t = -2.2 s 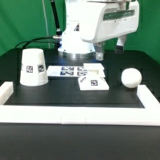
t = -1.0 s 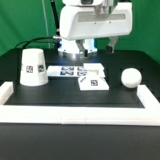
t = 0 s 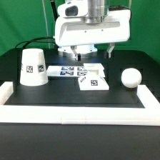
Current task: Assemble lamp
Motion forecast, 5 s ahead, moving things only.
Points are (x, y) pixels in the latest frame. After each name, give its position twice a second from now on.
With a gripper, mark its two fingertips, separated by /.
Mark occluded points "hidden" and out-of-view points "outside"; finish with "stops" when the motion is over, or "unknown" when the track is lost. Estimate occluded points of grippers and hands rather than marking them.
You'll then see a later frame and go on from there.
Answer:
white lamp base: (94, 78) (94, 78) (94, 78) (94, 78) (94, 78) (94, 78) (95, 80) (99, 87) (105, 91) (117, 95) (128, 99)
gripper: (80, 60)/(104, 58) (80, 62)/(104, 60) (82, 64)/(105, 63) (82, 68)/(105, 66) (82, 71)/(104, 69) (84, 71)/(102, 69) (86, 72)/(104, 71) (92, 81)/(111, 79) (92, 81)/(111, 79) (105, 87)/(126, 84) (119, 92)/(141, 90)

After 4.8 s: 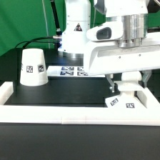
gripper: (116, 91)/(138, 88) (119, 93)/(141, 90) (116, 93)/(144, 90) (116, 77)/(143, 74) (117, 72)/(144, 69) (120, 74)/(145, 72) (119, 72)/(143, 71) (121, 70)/(145, 68) (120, 71)/(144, 70) (121, 77)/(144, 76) (120, 81)/(142, 80)

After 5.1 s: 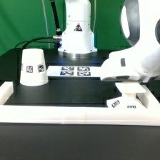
white lamp bulb: (132, 78) hidden hidden (126, 62) (126, 54) (128, 51) (128, 45) (124, 46) (123, 47) (125, 48) (129, 51)
gripper: (119, 81)/(142, 81) (118, 83)/(139, 82) (120, 83)/(138, 82) (117, 73)/(136, 70) (115, 59)/(136, 56) (115, 61)/(136, 57) (117, 50)/(141, 46) (113, 47)/(137, 44) (111, 45)/(134, 44) (118, 44)/(139, 44) (120, 46)/(141, 46)

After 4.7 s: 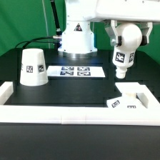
white lamp bulb: (126, 48) (132, 52) (130, 54) (133, 56) (135, 57) (135, 61) (134, 65) (134, 67) stops
gripper: (119, 45)/(140, 45) (124, 49)/(144, 49) (122, 51)/(143, 51) (125, 52)/(146, 52) (129, 54)/(149, 54) (128, 59)/(148, 58) (128, 65)/(147, 64) (128, 64)/(148, 64) (125, 62)/(148, 62) (125, 50)/(149, 51) (124, 52)/(148, 52)

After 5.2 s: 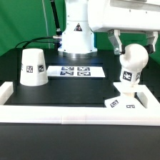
white lamp base: (127, 99) (127, 99) (127, 99) (127, 99) (128, 98) (130, 97) (130, 98) stops
gripper: (123, 54)/(147, 53) (126, 57)/(149, 53) (119, 63)/(143, 58) (123, 63)/(142, 58) (120, 61)/(144, 59) (121, 58)/(147, 60) (122, 57)/(146, 62) (123, 57)/(150, 62) (122, 58)/(154, 60) (121, 61)/(152, 60) (123, 62)/(147, 58)

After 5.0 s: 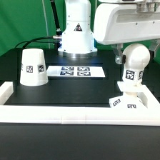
white lamp bulb: (135, 66) (135, 66) (134, 66) (133, 66) (131, 66) (134, 66) (135, 66) stops
gripper: (123, 62)/(147, 58) (127, 63)/(143, 59) (125, 63)/(144, 59) (120, 61)/(146, 60) (119, 60)/(145, 61) (126, 59)/(145, 63) (130, 59)/(146, 64) (126, 60)/(153, 63) (123, 61)/(154, 61) (122, 63)/(152, 60) (123, 65)/(147, 60)

